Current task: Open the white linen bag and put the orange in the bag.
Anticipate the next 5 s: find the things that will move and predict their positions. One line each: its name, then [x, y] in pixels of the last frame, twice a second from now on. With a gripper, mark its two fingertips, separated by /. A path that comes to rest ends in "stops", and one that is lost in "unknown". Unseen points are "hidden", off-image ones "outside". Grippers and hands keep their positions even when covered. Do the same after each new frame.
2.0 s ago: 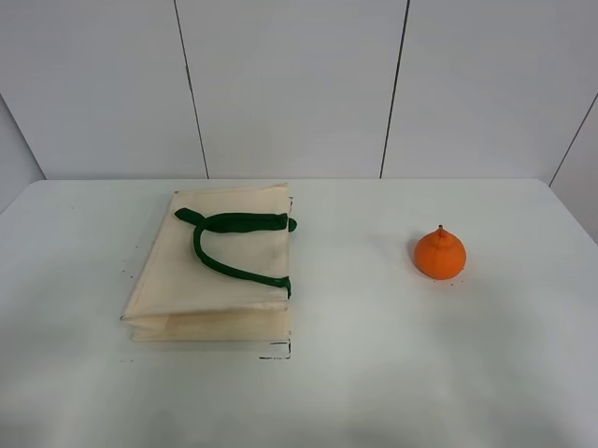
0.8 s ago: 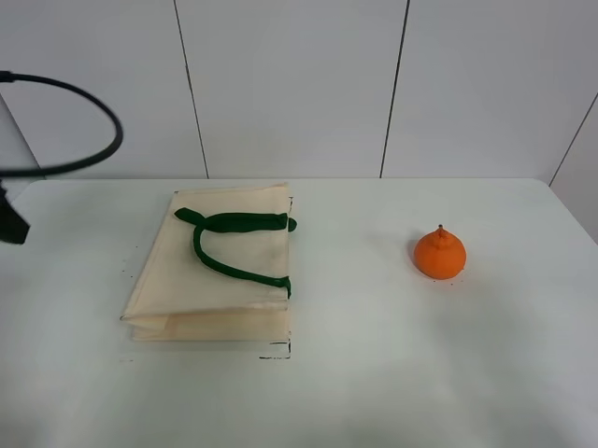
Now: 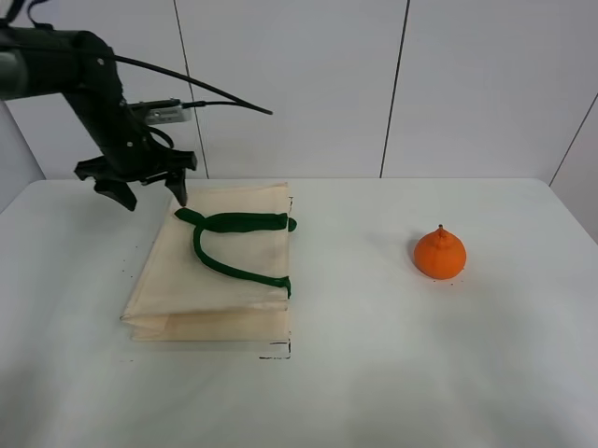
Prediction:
white linen bag with green handles: [217, 264] [217, 264] [217, 264] [217, 264] [213, 258] [211, 251] [210, 246] stops
orange: [440, 255] [440, 255] [440, 255] [440, 255] [440, 255] [440, 255] [440, 255] [440, 255] [434, 240] [390, 168] [296, 181]
left gripper: [132, 210]/[184, 206] [175, 245]/[223, 243] [184, 258]/[229, 256] [199, 254]/[210, 253] [185, 159]/[191, 159] [175, 100]/[181, 101] [172, 80]/[179, 81] [171, 73]/[178, 74] stops
right gripper: outside outside outside outside outside outside [430, 215]/[485, 209] [423, 237]/[468, 233] [431, 240]/[448, 231] [390, 167]/[406, 159] [296, 180]/[311, 173]

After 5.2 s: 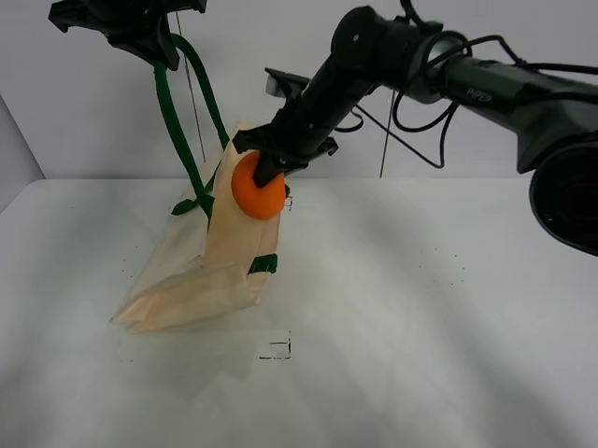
white linen bag with green handles: [209, 244] [209, 244] [211, 244] [212, 244] [213, 245] [214, 245] [214, 245] [214, 245] [214, 247] [214, 254] [213, 261]
orange: [258, 186] [234, 218] [230, 235] [221, 243] [212, 250] [208, 253] [208, 253] [208, 253] [208, 253] hidden hidden
left gripper: [169, 69]/[176, 70] [169, 69]/[176, 70] [169, 69]/[176, 70] [169, 69]/[176, 70] [169, 69]/[176, 70] [169, 69]/[176, 70] [169, 69]/[176, 70] [169, 69]/[176, 70] [172, 76]/[179, 77] [189, 121]/[197, 122] [207, 166]/[215, 167]
right gripper: [259, 186]/[273, 178] [234, 218]/[250, 210] [213, 217]/[254, 217] [285, 201]/[329, 199] [357, 184]/[404, 181] [407, 186]/[460, 182] [442, 200]/[502, 195] [515, 287]/[552, 282] [596, 401]/[596, 397] outside outside

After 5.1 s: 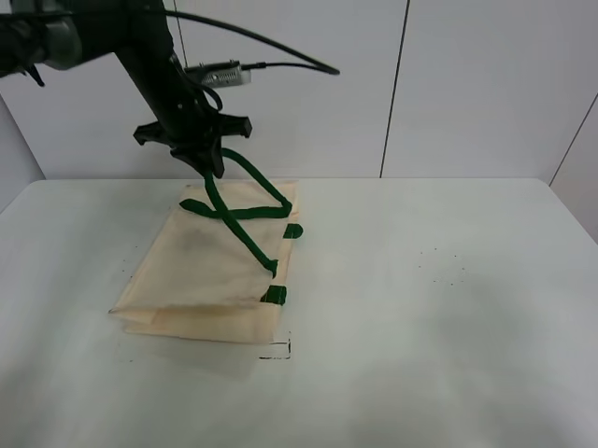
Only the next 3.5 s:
left gripper: [211, 177]/[220, 177] [171, 191]/[220, 195] [124, 201]/[176, 201] [78, 210]/[133, 208] [25, 281]/[56, 278] outside outside outside

